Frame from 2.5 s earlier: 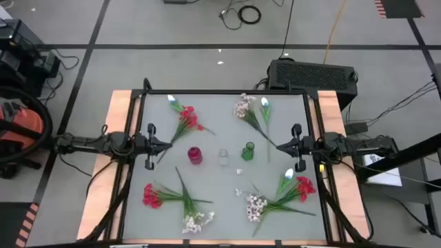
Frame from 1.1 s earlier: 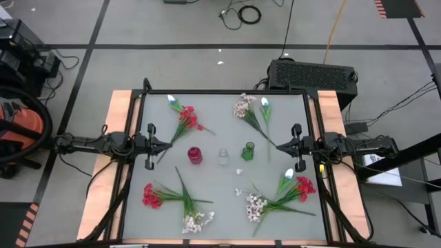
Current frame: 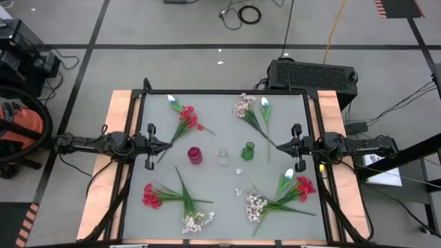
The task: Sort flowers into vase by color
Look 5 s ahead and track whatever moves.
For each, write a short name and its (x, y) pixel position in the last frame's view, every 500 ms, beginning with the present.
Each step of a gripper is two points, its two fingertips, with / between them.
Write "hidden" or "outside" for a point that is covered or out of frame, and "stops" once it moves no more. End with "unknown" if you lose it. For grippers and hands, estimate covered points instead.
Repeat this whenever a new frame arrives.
robot's left gripper: (172, 146)/(172, 146) (172, 146)/(172, 146) (172, 146)/(172, 146) (172, 146)/(172, 146) (172, 143)/(172, 143) (172, 143)/(172, 143) (163, 129)/(163, 129) (186, 136)/(186, 136) (190, 133)/(190, 134) stops
robot's right gripper: (276, 148)/(276, 148) (276, 148)/(276, 148) (277, 147)/(277, 147) (283, 137)/(283, 137) (285, 99)/(285, 99) (246, 131)/(246, 131) (238, 139)/(238, 139) (240, 142)/(240, 142) (256, 115)/(256, 115) (256, 117)/(258, 114) (248, 123)/(253, 117)

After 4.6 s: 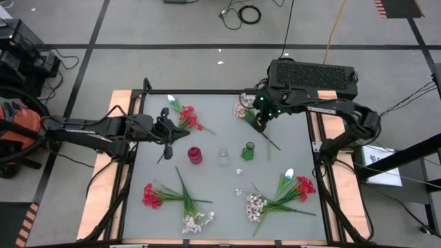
pale pink flower bunch: (249, 114) (249, 114) (249, 114) (244, 98) (234, 90) (224, 114) (212, 128) (208, 129) (206, 126) (176, 118) (171, 115)
blue and white tulip: (267, 120) (267, 120) (266, 120) (273, 117) (276, 118) stops
robot's left gripper: (189, 133)/(189, 133) (189, 133)/(189, 133) (189, 133)/(189, 133) (189, 133)/(189, 133) (197, 129)/(197, 129) (213, 136)/(213, 145) (224, 140)/(224, 153) (226, 145)/(225, 156) (221, 149)/(221, 150) (194, 136)/(194, 137) (189, 132)/(189, 133)
robot's right gripper: (255, 120)/(257, 116) (248, 123)/(254, 116) (248, 123)/(252, 119) (242, 106)/(242, 106) (241, 99)/(241, 99) (226, 132)/(226, 132) (214, 142)/(214, 141) (213, 139)/(214, 138) (214, 142)/(214, 139) (225, 152)/(225, 140) (228, 160)/(228, 149)

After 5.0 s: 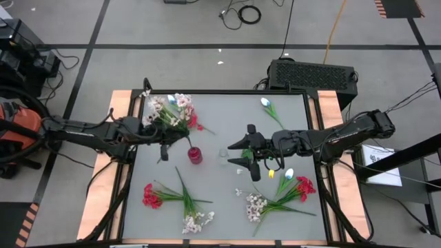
pale pink flower bunch: (171, 115) (174, 116) (183, 120) (186, 126) (188, 128) (194, 126) stops
robot's left gripper: (189, 132)/(189, 133) (190, 131)/(190, 132) (195, 136)/(195, 137) (191, 135)/(193, 142) (183, 141)/(184, 149) (174, 146)/(174, 154) (172, 158)/(168, 167) (174, 165)/(170, 175) (180, 171)/(176, 181) stops
robot's right gripper: (228, 160)/(228, 149) (228, 160)/(228, 149) (228, 160)/(228, 149) (228, 160)/(228, 149) (228, 161)/(228, 149) (229, 161)/(229, 150) (238, 168)/(238, 157) (262, 192)/(264, 182) (275, 205)/(277, 195) (280, 212)/(282, 202) (280, 207)/(280, 206)

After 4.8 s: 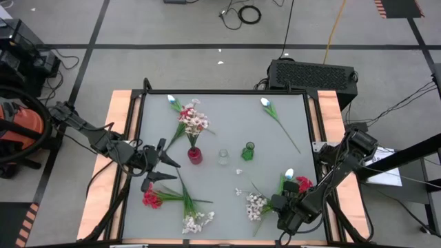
white flower bunch with long sprigs: (264, 205) (255, 192) (246, 179) (236, 166) (222, 169) (207, 173) (201, 175) (184, 170) (170, 157) (164, 142) (167, 140)
robot's left gripper: (181, 167)/(177, 178) (181, 167)/(177, 178) (183, 164)/(179, 176) (201, 168)/(198, 184) (216, 162)/(214, 184) (218, 171)/(213, 193) (218, 174)/(216, 184) (200, 180)/(200, 181) (179, 153)/(179, 155) (178, 139)/(179, 140) (180, 138)/(180, 139)
robot's right gripper: (280, 210)/(281, 202) (278, 207)/(278, 207) (261, 193)/(261, 192) (236, 175)/(236, 175) (222, 182)/(222, 182) (215, 180)/(215, 180) (213, 177)/(213, 177) (216, 184)/(216, 174) (230, 190)/(229, 176) stops

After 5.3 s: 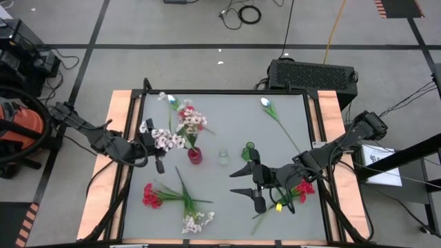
pale pink flower bunch: (192, 125) (189, 126) (180, 129) stops
white flower bunch with long sprigs: (168, 138) (175, 137) (181, 139) (181, 144) stops
robot's left gripper: (181, 139)/(182, 140) (186, 136)/(186, 138) (187, 135)/(190, 143) (182, 130)/(187, 149) (172, 140)/(174, 160) (164, 162)/(163, 181) (174, 188)/(170, 208) (185, 191)/(180, 204) (187, 186)/(183, 197) (188, 183)/(182, 193) (187, 188)/(186, 190)
robot's right gripper: (230, 190)/(230, 177) (230, 190)/(230, 177) (230, 190)/(230, 177) (231, 190)/(231, 177) (237, 193)/(237, 181) (239, 204)/(239, 192) (243, 207)/(241, 195) stops

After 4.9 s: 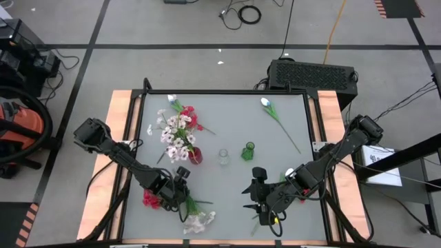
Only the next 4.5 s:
white flower bunch with long sprigs: (178, 145) (178, 145) (178, 145) (178, 145) (178, 145) (178, 145) (178, 145) (181, 144) (192, 147) (198, 145)
white flower bunch: (194, 212) (205, 210) (203, 207) (210, 190) (216, 182) (215, 163) (210, 142) (206, 129) (227, 126) (231, 125)
robot's left gripper: (187, 187)/(184, 191) (186, 196)/(186, 197) (193, 189)/(193, 191) (201, 179)/(201, 180) (205, 171)/(205, 173) (201, 159)/(202, 166) (177, 150)/(180, 164) (171, 157)/(173, 171) stops
robot's right gripper: (243, 206)/(242, 194) (238, 199)/(238, 187) (215, 185)/(216, 172) (205, 188)/(204, 171) (204, 182)/(203, 170) (201, 163)/(201, 162) (198, 147)/(198, 147) (201, 131)/(201, 131) (213, 138)/(213, 138) (225, 126)/(225, 126)

